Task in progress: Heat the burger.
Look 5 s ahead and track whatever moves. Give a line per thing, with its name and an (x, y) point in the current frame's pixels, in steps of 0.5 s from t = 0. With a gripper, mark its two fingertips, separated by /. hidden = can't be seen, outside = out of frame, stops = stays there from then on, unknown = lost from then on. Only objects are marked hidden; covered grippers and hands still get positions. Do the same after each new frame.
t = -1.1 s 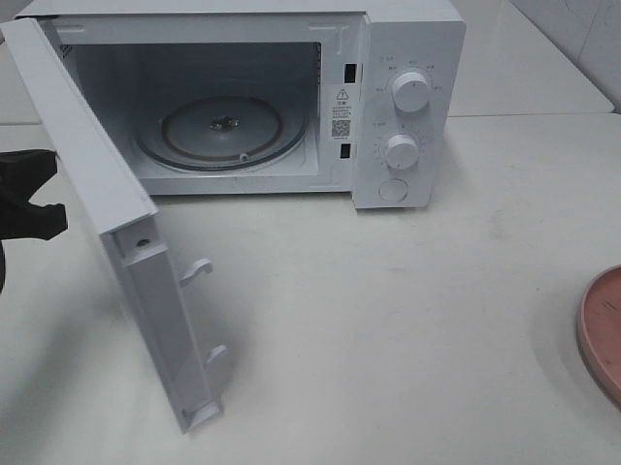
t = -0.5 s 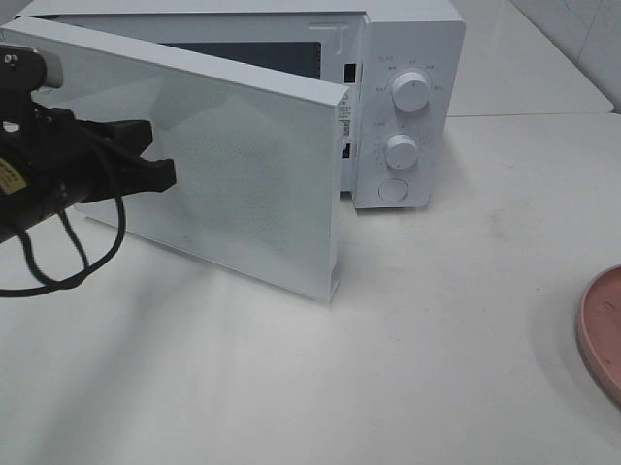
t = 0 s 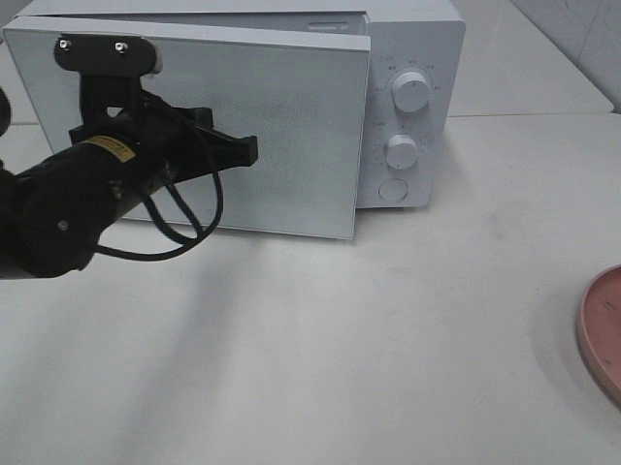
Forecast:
white microwave door: (197, 132) (198, 122) stops
black robot gripper: (211, 118)/(256, 150) (259, 111)/(307, 138) (291, 108)/(338, 134) (257, 169)/(318, 193) (209, 246)/(287, 267) (118, 286)/(208, 294) (23, 275)/(118, 268) outside outside outside outside

